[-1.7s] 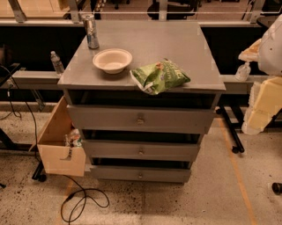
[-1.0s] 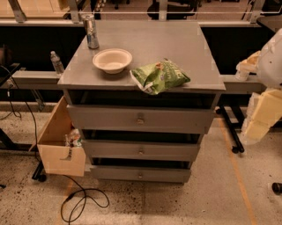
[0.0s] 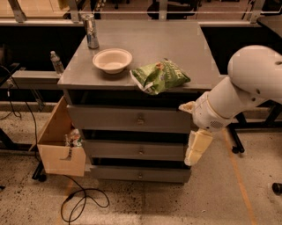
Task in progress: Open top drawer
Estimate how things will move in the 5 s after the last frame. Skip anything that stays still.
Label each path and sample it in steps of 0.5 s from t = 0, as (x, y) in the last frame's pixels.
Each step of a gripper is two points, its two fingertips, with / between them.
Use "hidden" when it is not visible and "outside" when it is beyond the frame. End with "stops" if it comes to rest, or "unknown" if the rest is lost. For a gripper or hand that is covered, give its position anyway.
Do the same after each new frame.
robot gripper: (179, 108)/(189, 164) (179, 104)/(188, 157) (178, 99)/(188, 151) (178, 97)/(188, 147) (179, 99)/(189, 147) (178, 100)/(187, 145) (178, 100)/(186, 144) (178, 103)/(186, 143) (179, 108)/(183, 135) (180, 113)/(181, 126) (180, 114)/(182, 125)

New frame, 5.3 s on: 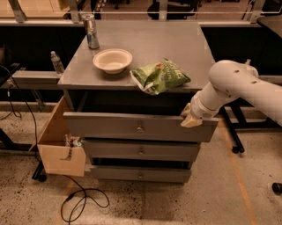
robot gripper: (181, 115)/(182, 125) (181, 115)/(182, 125) (182, 116)/(184, 134) (186, 118)/(189, 149) (193, 123)/(195, 169) (198, 129)/(201, 185) (201, 139)/(204, 193) (202, 131)/(206, 189) (197, 120)/(204, 177) (189, 114)/(199, 166) (185, 112)/(196, 159)

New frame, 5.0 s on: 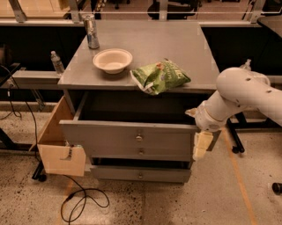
grey top drawer: (140, 121) (140, 121) (140, 121) (140, 122) (140, 122) (140, 124) (140, 124) (139, 128) (139, 131) (139, 132) (138, 136)
robot gripper: (185, 112)/(196, 159) (184, 116)/(193, 156) (184, 123)/(187, 150) (184, 124)/(186, 146) (184, 126)/(185, 143) (183, 129)/(185, 146) (183, 129)/(185, 146) (184, 135)/(185, 153) (185, 141)/(186, 160) (185, 143)/(186, 161) (185, 150)/(187, 168)

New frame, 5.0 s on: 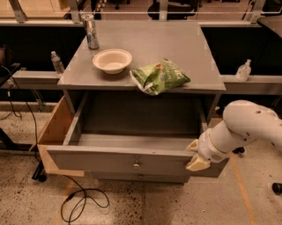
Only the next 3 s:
grey top drawer: (138, 136) (138, 138) (138, 140) (138, 142) stops
robot gripper: (185, 150)/(187, 168) (186, 155)/(187, 173) (187, 159)/(188, 177) (187, 162)/(188, 180) (187, 163)/(189, 181) (192, 150)/(195, 197) (193, 145)/(197, 201)

